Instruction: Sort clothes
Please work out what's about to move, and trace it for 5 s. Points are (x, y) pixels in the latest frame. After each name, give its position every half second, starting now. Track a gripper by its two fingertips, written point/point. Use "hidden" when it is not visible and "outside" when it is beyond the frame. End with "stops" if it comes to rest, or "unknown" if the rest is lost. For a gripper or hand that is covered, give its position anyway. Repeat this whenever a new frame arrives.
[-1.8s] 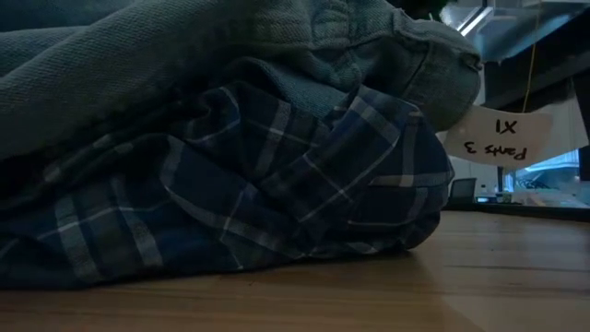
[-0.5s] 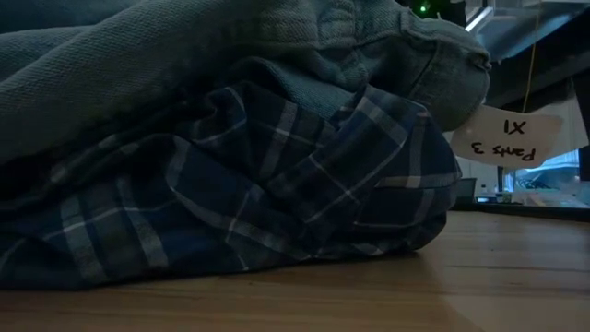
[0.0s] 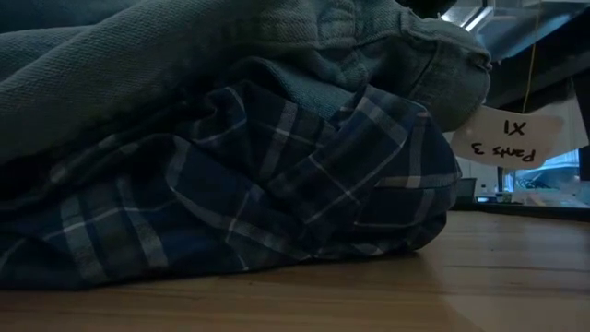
black garment: hidden hidden hidden hidden hidden (435, 143) (459, 185) (462, 203) (461, 207) (462, 208) (481, 213)
light blue jeans: (238, 60) (238, 60) (238, 60) (217, 68) (192, 78) (166, 88) (161, 90) stops
blue plaid garment: (237, 190) (237, 190) (237, 190) (217, 189) (192, 188) (166, 187) (161, 186) stops
left gripper: outside outside outside outside outside outside (297, 2)/(293, 17) (306, 11)/(303, 31) (308, 15)/(304, 36) (307, 22)/(305, 37) (308, 26)/(305, 39)
right gripper: outside outside outside outside outside (435, 78)/(452, 88) (501, 150)/(522, 158) outside outside (520, 194)/(562, 199) (535, 205)/(563, 209)

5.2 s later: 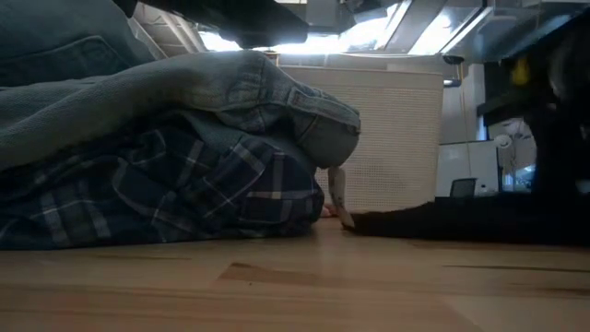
black garment: (493, 216) (474, 177) (453, 138) (431, 102) (411, 82) (398, 72) (390, 70) (381, 67) (379, 68) (387, 74) (393, 101)
left gripper: (308, 27)/(305, 40) (307, 31)/(303, 44) (304, 25)/(304, 43) (307, 13)/(312, 36) (335, 7)/(338, 22) (344, 4)/(347, 15) (341, 3)/(344, 13) (338, 2)/(340, 10) (338, 2)/(341, 9) outside outside
right gripper: (539, 205)/(558, 207) (492, 112)/(507, 116) outside outside outside outside outside outside outside outside outside

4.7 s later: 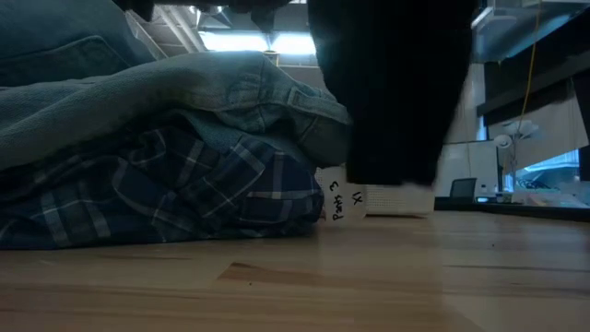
black garment: (392, 78) (394, 117) (396, 145) (389, 138) (378, 135) (374, 133) (375, 130) (372, 122) (370, 120) stops
right gripper: outside outside (428, 89)/(446, 95) outside outside outside (380, 85)/(392, 100) outside outside (378, 55)/(392, 69) (383, 60)/(396, 74)

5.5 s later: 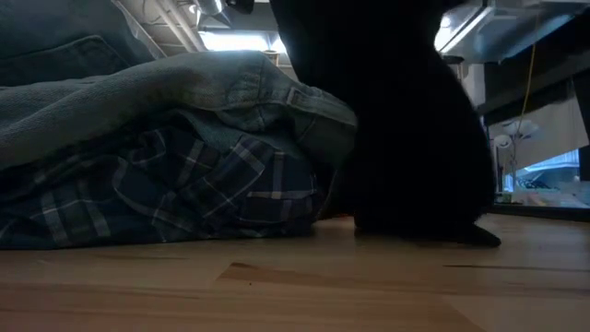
black garment: (392, 120) (406, 97) (430, 116) (395, 139) (405, 135) (474, 120) (467, 148) (456, 181) (452, 184) (449, 187) (446, 190)
left gripper: outside (304, 0)/(302, 7) (321, 19)/(318, 30) (316, 38)/(313, 49) (319, 33)/(315, 44) outside (345, 42)/(341, 51) (344, 106)/(338, 113) (340, 108)/(334, 114) (336, 110)/(329, 115) (334, 111)/(326, 115)
right gripper: (406, 14)/(417, 23) outside outside (431, 43)/(443, 50) (441, 60)/(453, 67) outside (553, 48)/(566, 57) (526, 149)/(537, 158) (539, 166)/(549, 174) (553, 183)/(561, 190) (558, 185)/(571, 192)

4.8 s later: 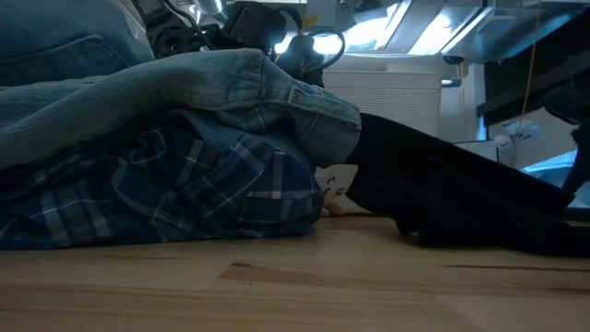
black garment: (447, 189) (443, 190) (439, 191) (438, 192) (438, 192) (449, 189) (445, 181) (411, 177) stops
left gripper: (334, 111)/(326, 115) (334, 111)/(326, 115) (334, 111)/(326, 115) (334, 111)/(326, 115) (334, 111)/(326, 115) (339, 109)/(332, 115) (347, 107)/(340, 113) (349, 106)/(342, 113) (355, 104)/(348, 113) (360, 90)/(354, 101) (370, 79)/(365, 92)
right gripper: (560, 194)/(568, 199) (554, 172)/(576, 182) (547, 150)/(585, 164) (541, 172)/(588, 182) (550, 210)/(587, 214) (567, 178)/(584, 184) (501, 107)/(514, 116) (397, 102)/(410, 112) (385, 120)/(402, 133) (375, 120)/(390, 132) (383, 124)/(398, 136)

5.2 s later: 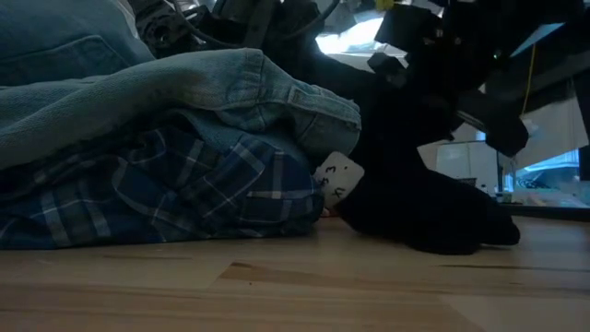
black garment: (410, 180) (386, 115) (362, 50) (326, 29) (332, 37) hidden hidden hidden hidden hidden hidden
left gripper: (376, 77)/(371, 90) (354, 44)/(349, 56) (332, 11)/(327, 21) outside outside outside outside outside outside outside outside
right gripper: (392, 129)/(406, 143) (375, 75)/(388, 86) (358, 20)/(370, 30) outside outside outside outside (399, 55)/(428, 75) (408, 79)/(431, 100) (423, 118)/(435, 142) (432, 143)/(440, 170)

